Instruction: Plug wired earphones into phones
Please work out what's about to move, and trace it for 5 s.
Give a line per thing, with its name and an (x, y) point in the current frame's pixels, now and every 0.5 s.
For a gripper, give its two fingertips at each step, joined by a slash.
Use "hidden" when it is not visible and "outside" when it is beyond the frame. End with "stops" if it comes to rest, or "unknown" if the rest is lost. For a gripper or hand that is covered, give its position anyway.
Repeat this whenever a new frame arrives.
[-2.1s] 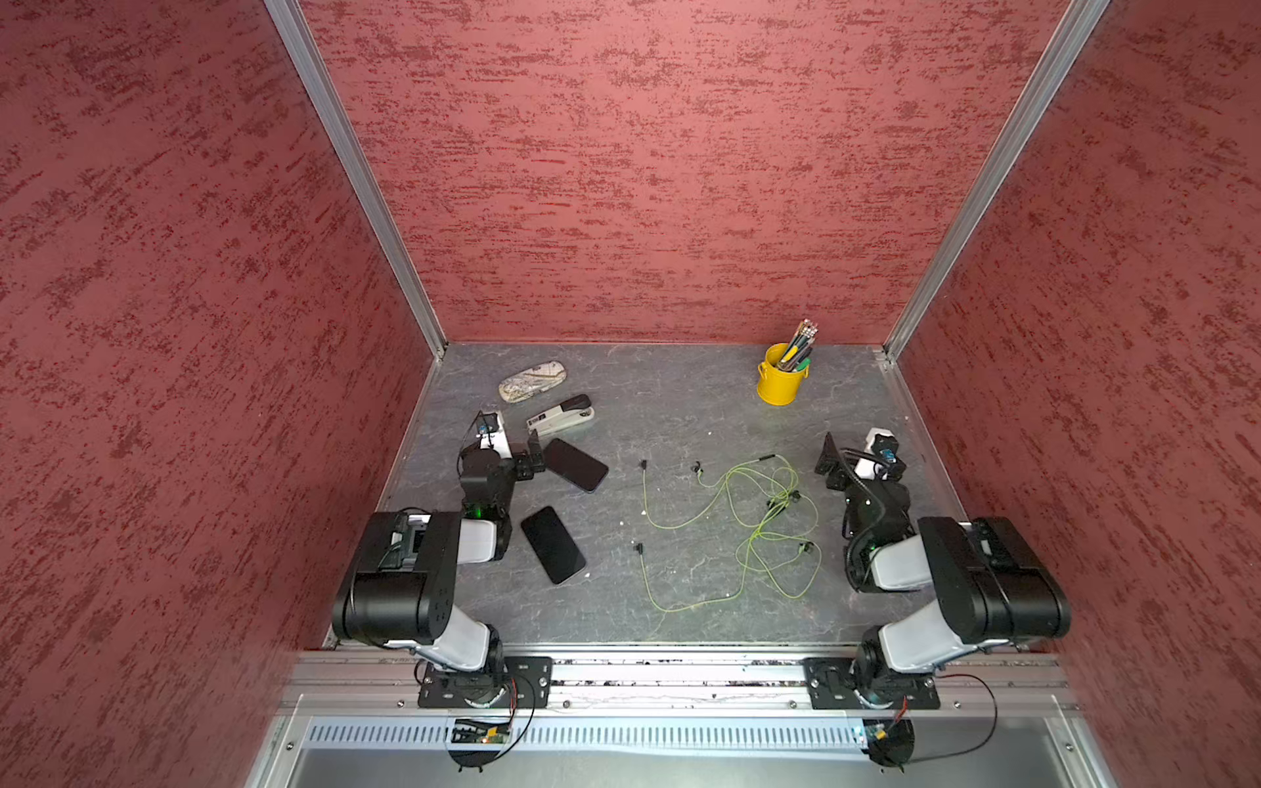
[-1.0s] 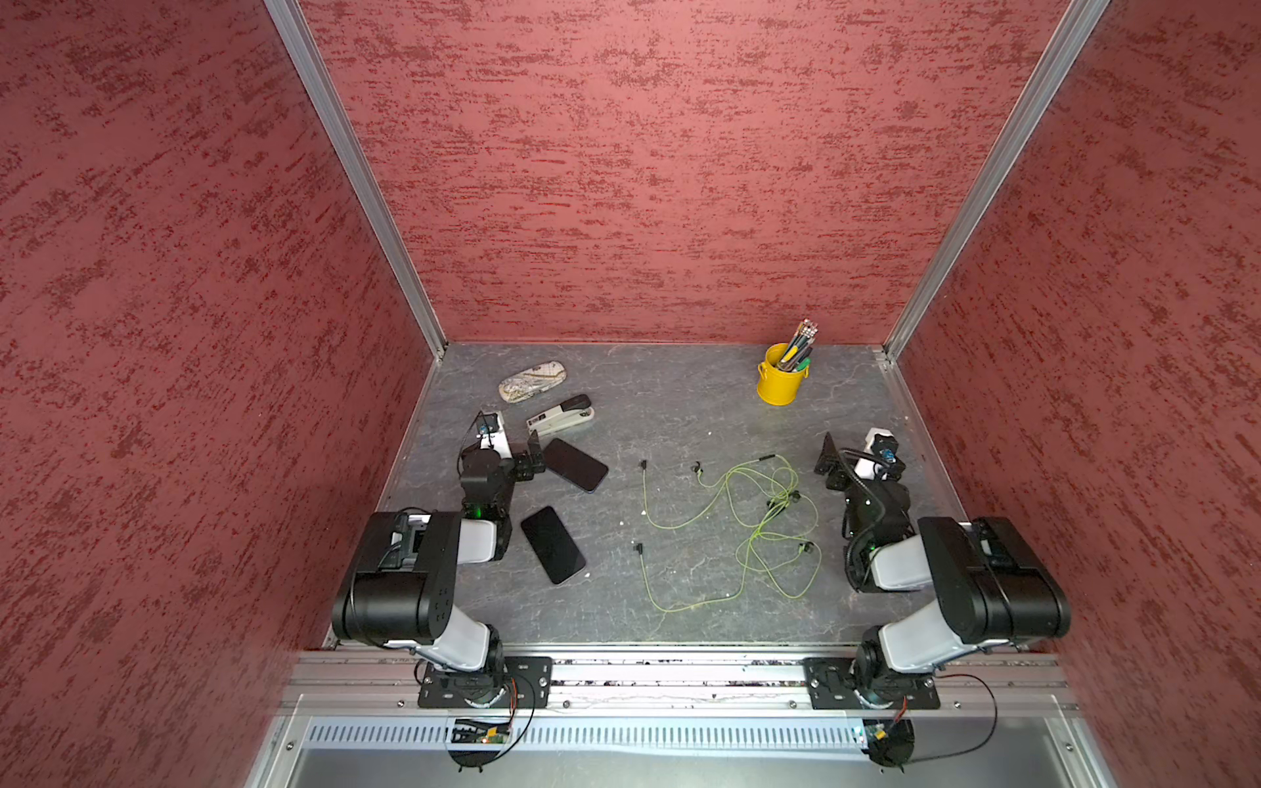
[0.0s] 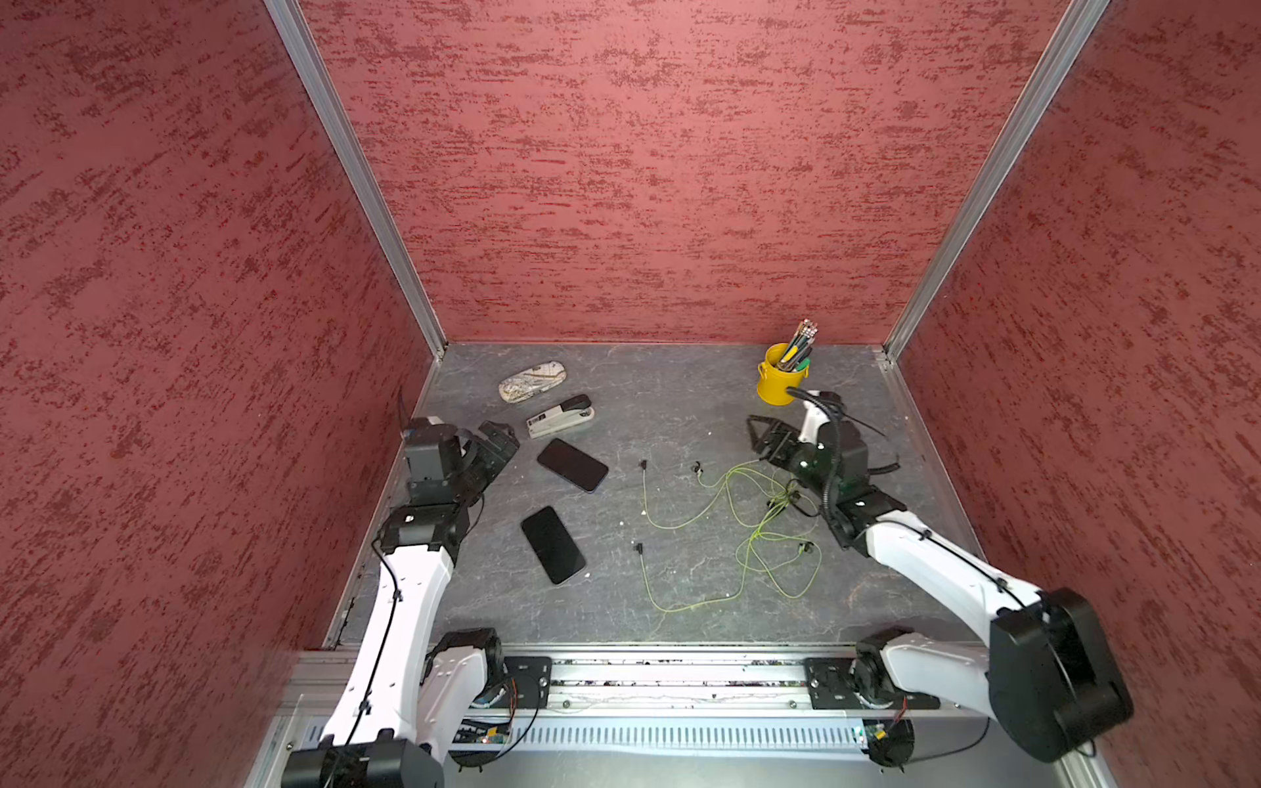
robot's left gripper: (476, 467)/(507, 429) (444, 531)/(467, 482) (442, 543)/(465, 492) (440, 547)/(463, 496) (438, 548)/(462, 497) (440, 549)/(466, 498) (545, 491)/(588, 457) (564, 495)/(593, 457) stops
robot's right gripper: (748, 418)/(774, 431) (649, 439)/(662, 443) (643, 448)/(654, 451) (641, 460)/(650, 462) (641, 462)/(647, 463) (640, 462)/(643, 463) (660, 461)/(663, 461) (674, 489)/(677, 489) (669, 491)/(671, 491) stops

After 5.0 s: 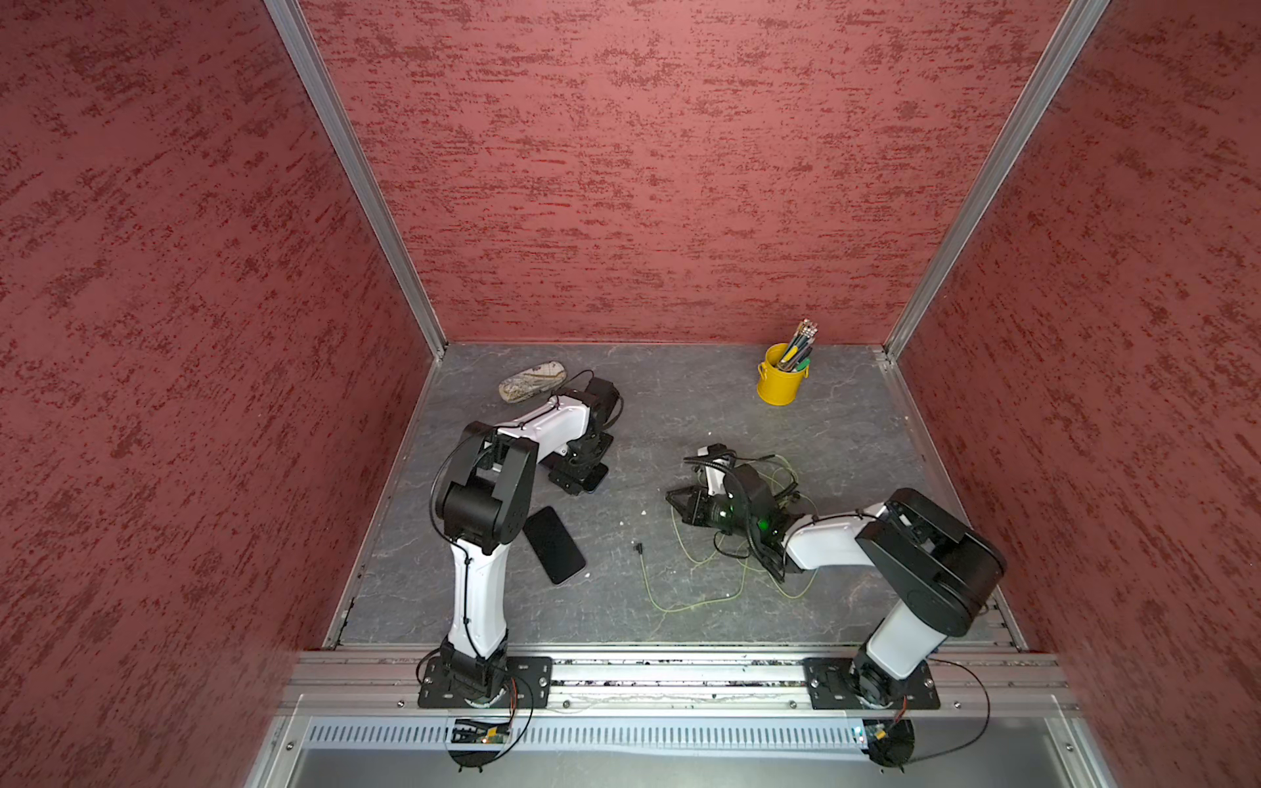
black smartphone: (573, 465) (573, 465) (577, 467) (600, 473) (620, 475) stops
robot's left gripper: (568, 490)/(592, 455) (572, 484)/(592, 458) (577, 485)/(595, 460) (604, 490)/(620, 463) (623, 493)/(639, 465) (627, 495)/(644, 467) stops

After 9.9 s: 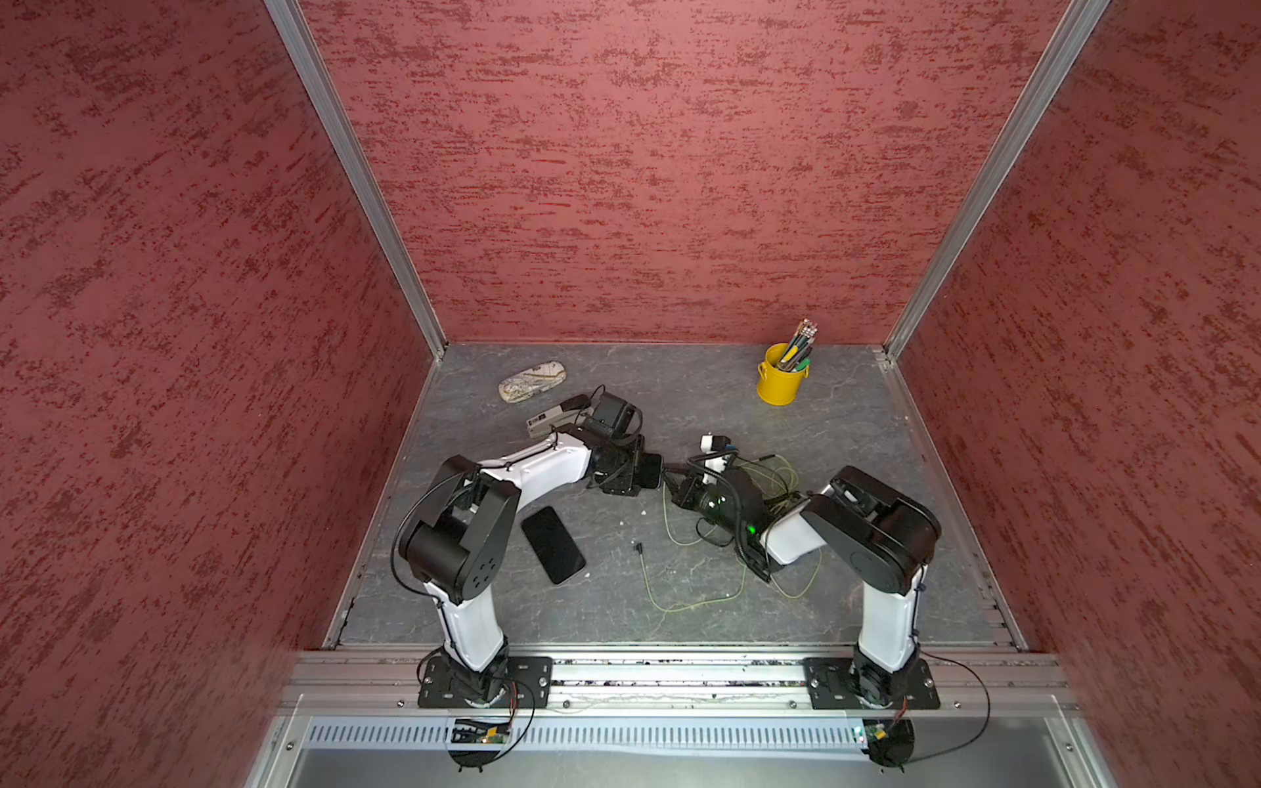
robot's left gripper: (640, 488)/(644, 455) (639, 493)/(643, 459) (634, 495)/(638, 461) (633, 494)/(637, 460) (637, 494)/(639, 460) (633, 496)/(636, 462) (616, 476)/(620, 443) (615, 475)/(619, 445) (600, 472)/(613, 430) (523, 520)/(561, 480) (511, 568)/(552, 529)
robot's right gripper: (662, 470)/(664, 470) (659, 471)/(665, 473) (654, 468)/(666, 471) (659, 471)/(664, 473) (660, 471)/(663, 472) (657, 469)/(666, 472) (660, 465)/(681, 471) (674, 473)/(696, 479) (671, 501)/(691, 503) (642, 559)/(657, 557) (634, 546)/(644, 546)

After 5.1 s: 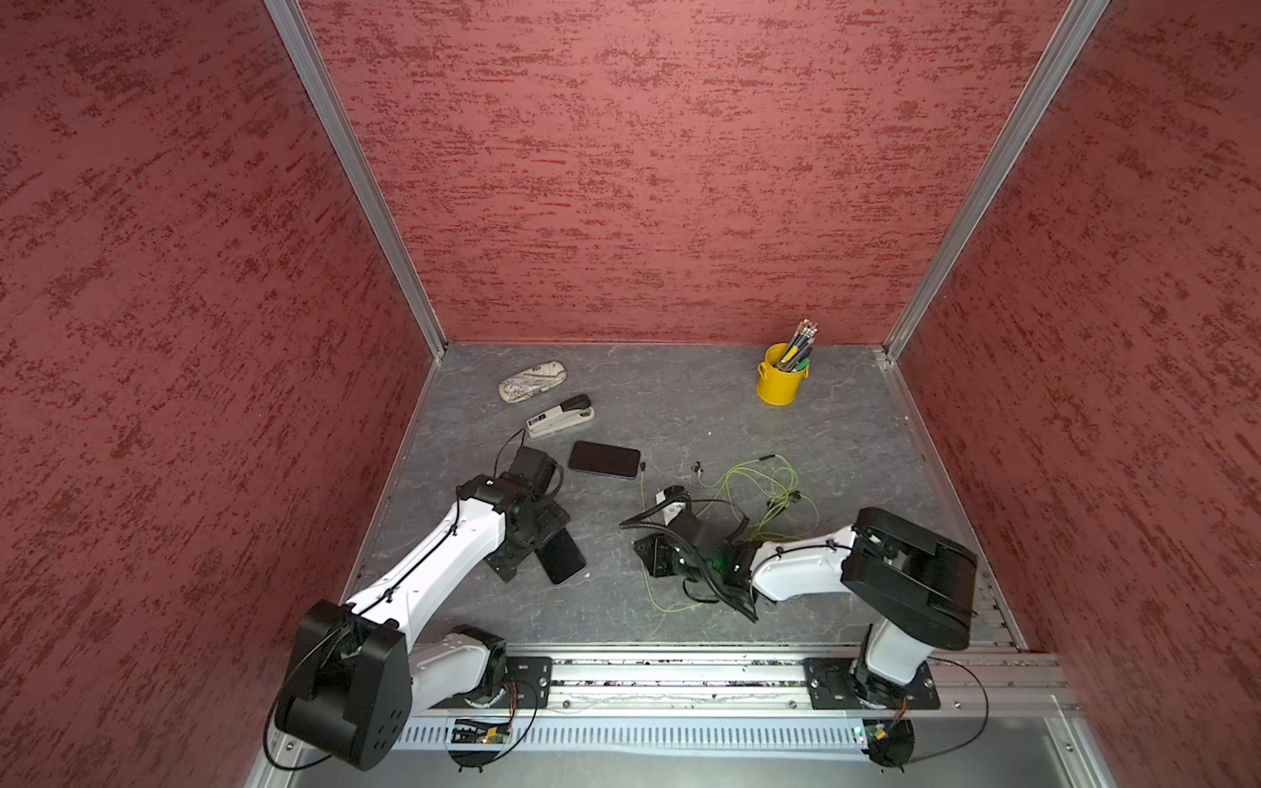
black smartphone: (554, 544) (554, 544) (554, 544) (554, 544) (554, 544) (564, 542) (588, 525) (603, 513) stops
robot's left gripper: (514, 565)/(554, 526) (517, 562)/(557, 524) (521, 565)/(561, 527) (533, 571)/(572, 535) (543, 570)/(576, 541) (553, 567)/(580, 537) (592, 538)/(611, 505) (602, 534)/(618, 499) (608, 534)/(620, 497) stops

